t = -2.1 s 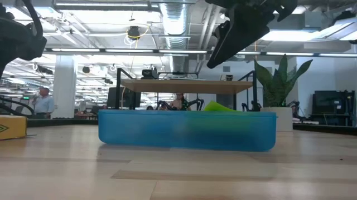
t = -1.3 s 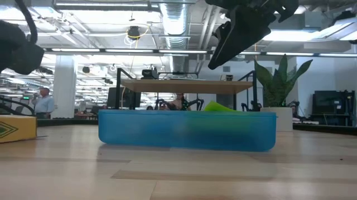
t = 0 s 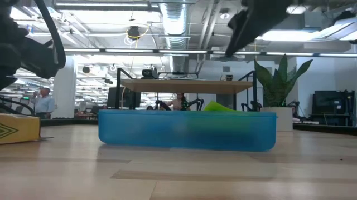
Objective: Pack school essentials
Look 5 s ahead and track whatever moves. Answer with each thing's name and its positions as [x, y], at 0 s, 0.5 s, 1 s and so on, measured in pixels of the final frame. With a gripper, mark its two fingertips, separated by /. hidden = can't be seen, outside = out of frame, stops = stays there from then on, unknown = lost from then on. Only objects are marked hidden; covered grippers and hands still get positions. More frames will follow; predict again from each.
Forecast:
yellow and green crayon box: [10, 129] [63, 75] [129, 59] [160, 101] [158, 119] stops
robot's left gripper: outside [3, 100]/[2, 93] [138, 66]/[136, 55] [156, 115]/[148, 116] [171, 81]/[166, 77] [173, 4]/outside [139, 43]/[139, 36] [118, 92]/[122, 91] [121, 119]/[123, 118] [134, 130]/[136, 130] [139, 128]/[140, 128]
robot's right gripper: [235, 50]/[227, 57] [247, 0]/[237, 13] outside outside/[245, 2] outside/[245, 2] outside/[250, 13] [263, 56]/[259, 65] [254, 93]/[254, 99] [253, 117]/[256, 120] [251, 133]/[254, 134] [235, 124]/[237, 125]

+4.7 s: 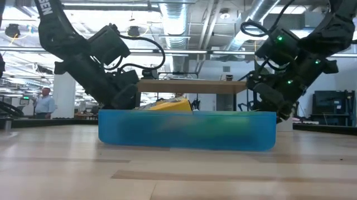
yellow and green crayon box: [158, 119] [157, 119] [162, 121] [169, 115] [171, 119] [170, 123] [165, 123] [157, 123] [150, 123] [161, 123] [173, 124]
translucent blue pencil case: [187, 130] [184, 129] [189, 129] [195, 121] [197, 121] [197, 122] [195, 120] [190, 118] [185, 117] [193, 115] [202, 114]
green sticky note pad: [224, 125] [221, 124] [228, 122] [239, 123] [244, 125] [244, 125] [240, 125] [232, 124] [224, 123] [236, 124] [248, 125]
robot's left gripper: [139, 127]/[140, 127] [138, 129]/[139, 129] [141, 126]/[142, 126] [147, 120]/[148, 120] [148, 113]/[149, 113] [145, 116]/[146, 117] [144, 116]/[145, 116] [145, 114]/[146, 114] [147, 111]/[148, 111] [150, 107]/[150, 108] [154, 98]/[155, 99]
robot's right gripper: [247, 134]/[250, 135] [230, 119]/[232, 120] [229, 118]/[231, 119] [227, 115]/[229, 117] [226, 115]/[229, 117] [227, 111]/[229, 113] [230, 88]/[231, 91] [231, 87]/[231, 90] [230, 89]/[232, 91] [232, 91]/[233, 92] [233, 94]/[234, 94]

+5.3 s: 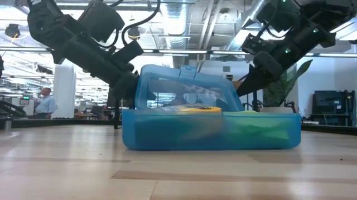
translucent blue pencil case: [207, 113] [210, 114] [212, 110] [214, 103] [216, 106] [218, 110] [218, 114] [217, 121] stops
green sticky note pad: [255, 126] [258, 126] [259, 126] [260, 127] [261, 128] stops
robot's left gripper: [154, 97]/[155, 98] [154, 97]/[155, 98] [158, 90]/[158, 92] [164, 78]/[165, 79] [161, 63]/[161, 64] [157, 53]/[156, 50] [145, 81]/[142, 79] [141, 98]/[137, 96] [156, 36]/[153, 33] outside outside
robot's right gripper: [234, 95]/[235, 95] [242, 103]/[243, 103] [235, 99]/[236, 99] [225, 79]/[225, 81] [229, 63]/[228, 67] [236, 41]/[232, 48] [242, 86]/[237, 93] [238, 102]/[234, 107] [243, 22]/[237, 31] outside [280, 3]/[276, 8]

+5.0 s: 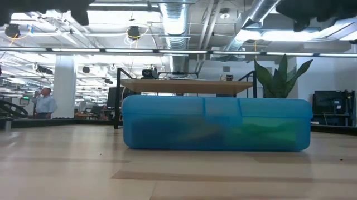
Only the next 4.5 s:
robot's left gripper: outside [90, 9]/[90, 9] [87, 39]/[87, 39] [84, 38]/[84, 38] stops
robot's right gripper: [280, 3]/[276, 8] [288, 26]/[287, 27] [280, 54]/[280, 54] [276, 59]/[276, 61] stops

